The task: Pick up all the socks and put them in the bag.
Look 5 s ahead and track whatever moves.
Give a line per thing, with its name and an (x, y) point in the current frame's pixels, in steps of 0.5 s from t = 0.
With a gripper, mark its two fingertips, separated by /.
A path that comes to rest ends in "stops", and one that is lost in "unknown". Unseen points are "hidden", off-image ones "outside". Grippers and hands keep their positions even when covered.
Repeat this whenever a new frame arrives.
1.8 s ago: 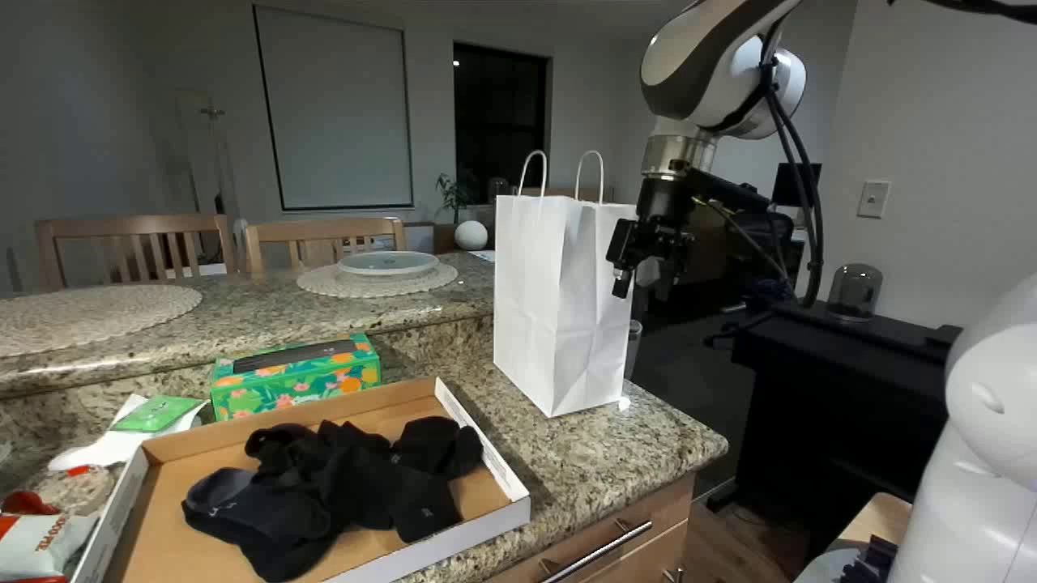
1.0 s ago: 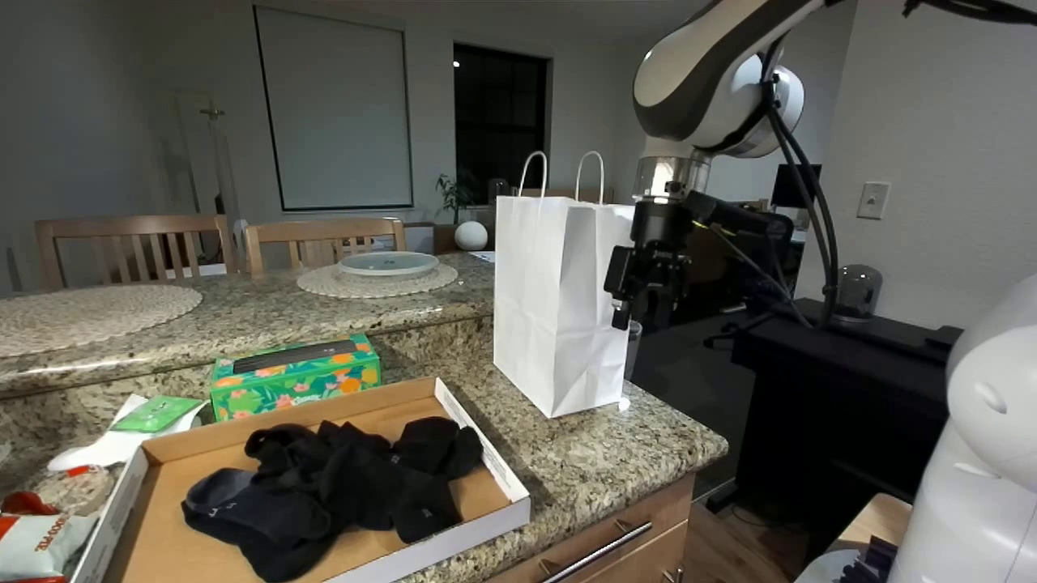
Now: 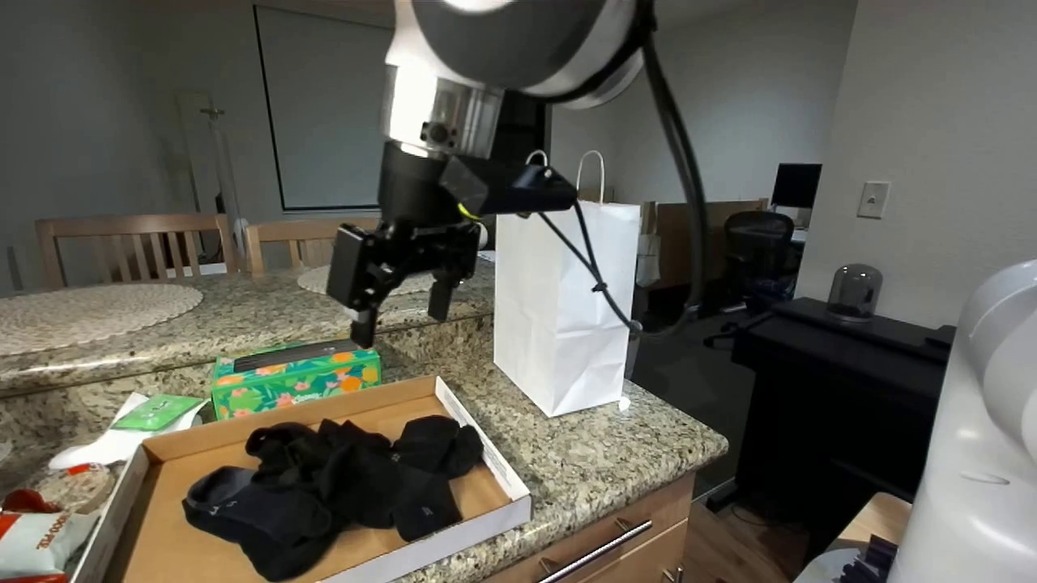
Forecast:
black ankle sock: (345, 453) (345, 453) (345, 453) (373, 448) (374, 453) (375, 398) (406, 267) (492, 119) (580, 52) (609, 89) (584, 99)
bunched black socks: (368, 479) (368, 479) (368, 479) (398, 470) (404, 481) stops
navy and black sock: (261, 518) (261, 518) (261, 518) (297, 506) (300, 521) (296, 533) stops
thin black sock: (438, 447) (438, 447) (438, 447) (463, 440) (472, 452) (475, 460) stops
small crumpled black sock: (282, 449) (282, 449) (282, 449) (308, 442) (309, 455) stops
flat black sock: (416, 499) (416, 499) (416, 499) (447, 488) (460, 506) (463, 520) stops
shallow cardboard tray: (303, 499) (303, 499) (303, 499) (334, 489) (343, 501) (345, 510) stops
gripper: (438, 319)/(369, 343) (374, 365)/(314, 391) (348, 438)/(294, 478) (366, 437)/(340, 457) (373, 470)/(360, 478) (349, 402)/(336, 407) (376, 233)/(362, 236) (453, 52)/(440, 51) (581, 16)/(572, 14) (594, 96)/(586, 95) (563, 66)/(555, 65)

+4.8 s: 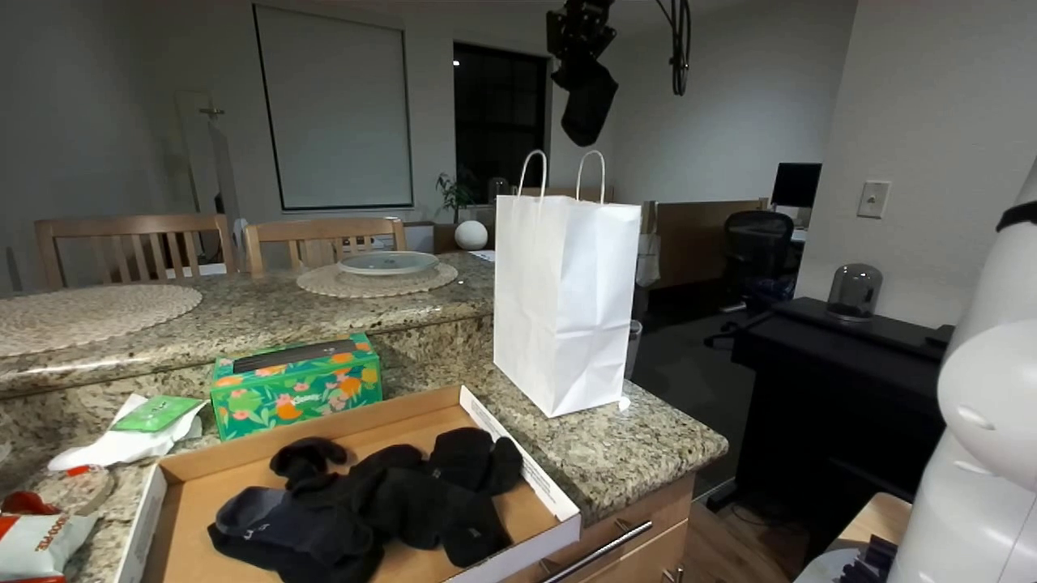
bunched black socks: (402, 487) (402, 487) (402, 487) (402, 487) (402, 487) (402, 487) (402, 487) (402, 487) (408, 494) (414, 489) (411, 459)
navy and black sock: (296, 533) (296, 533) (296, 533) (296, 533) (296, 533) (296, 533) (296, 533) (296, 533) (299, 536) (311, 530) (322, 524)
gripper: (570, 87)/(562, 86) (560, 57)/(552, 56) (565, 76)/(545, 73) (570, 46)/(536, 37) (495, 26)/(459, 7) (411, 149)/(353, 143) (389, 339)/(321, 354) (396, 453)/(331, 483) (424, 477)/(369, 517) (422, 482)/(385, 508) (418, 482)/(408, 489)

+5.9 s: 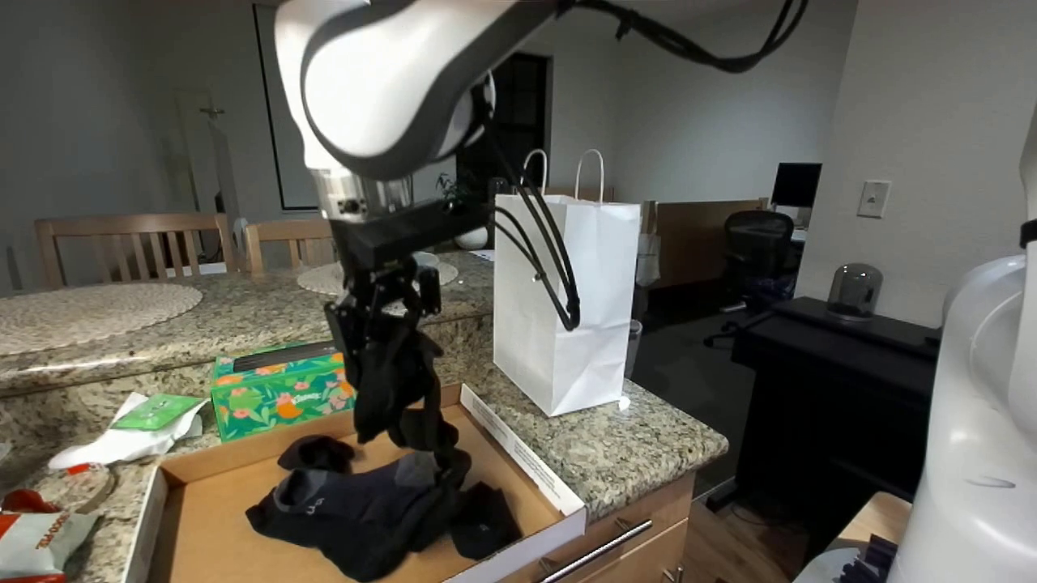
bunched black socks: (395, 385) (410, 200) (463, 36) (521, 18) (551, 73) (554, 119) (546, 162) (540, 196) hidden hidden hidden
gripper: (406, 357)/(397, 361) (424, 181)/(415, 183) (480, 23)/(472, 23) outside (558, 65)/(554, 65) (559, 110)/(555, 110) (557, 134)/(551, 134) (568, 131)/(544, 132) (570, 118)/(537, 118) (505, 90)/(475, 84) (397, 150)/(346, 147)

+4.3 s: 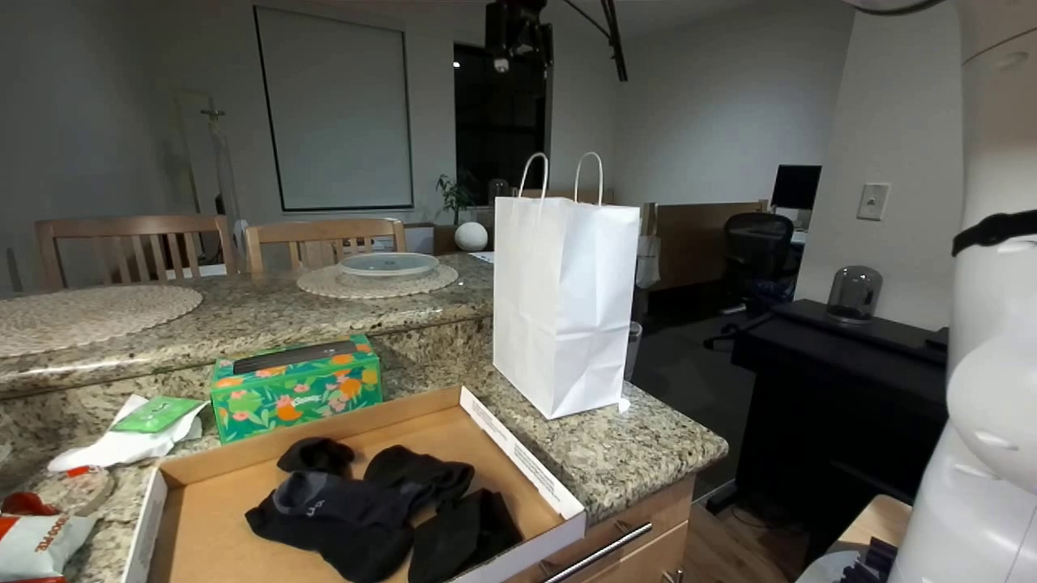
navy and black sock: (334, 520) (334, 520) (334, 520) (334, 520) (334, 520) (334, 520) (337, 521) (342, 523) (347, 524) (346, 509) (342, 359)
small crumpled black sock: (316, 460) (316, 460) (316, 460) (316, 460) (316, 460) (316, 460) (316, 462) (315, 465) (314, 469) (314, 471) (314, 487)
gripper: (536, 95)/(506, 91) (432, 120)/(391, 117) (356, 235)/(290, 240) (349, 258)/(278, 266) (342, 279)/(271, 290) (326, 358)/(253, 381) (333, 459)/(262, 497) (346, 493)/(291, 532) (330, 500)/(307, 517) (332, 483)/(323, 490) (347, 327)/(339, 331)

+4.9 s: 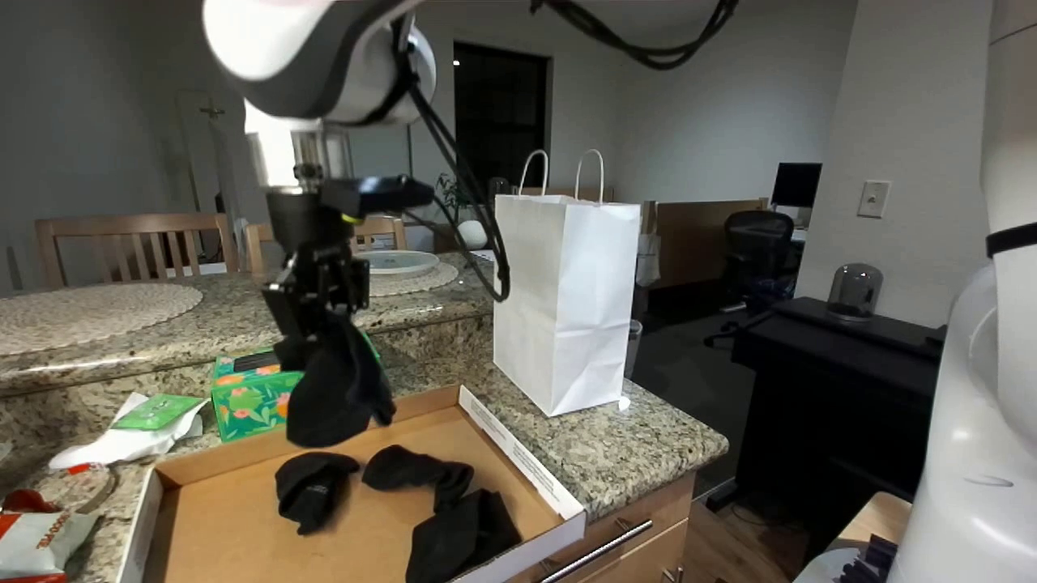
navy and black sock: (334, 385) (395, 188) (485, 113) (572, 52) hidden hidden hidden hidden hidden hidden hidden
gripper: (339, 353)/(332, 357) (404, 168)/(397, 168) (480, 45)/(474, 43) (576, 50)/(572, 48) (554, 125)/(550, 124) (559, 123)/(544, 120) (535, 87)/(507, 75) (434, 101)/(400, 89) (396, 244)/(349, 249) (410, 404)/(356, 430) (422, 480)/(376, 510)

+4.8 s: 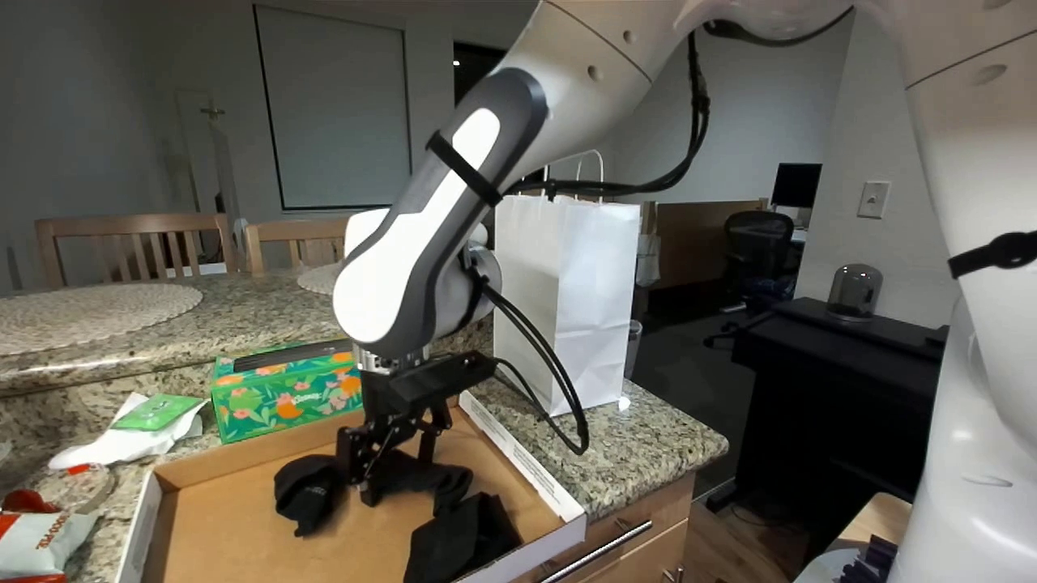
thin black sock: (418, 476) (405, 448) (392, 420) (380, 380) (401, 185) (456, 44) (548, 44) (564, 94) hidden hidden hidden
small crumpled black sock: (313, 491) (319, 485) (325, 480) stops
gripper: (426, 470)/(372, 504) (418, 475)/(388, 493) (386, 476)/(380, 479) (380, 357)/(372, 360) (389, 157)/(382, 157) outside (536, 6)/(533, 4) (553, 77)/(550, 76) (559, 95)/(546, 89) (530, 68)/(505, 50) (439, 120)/(403, 104)

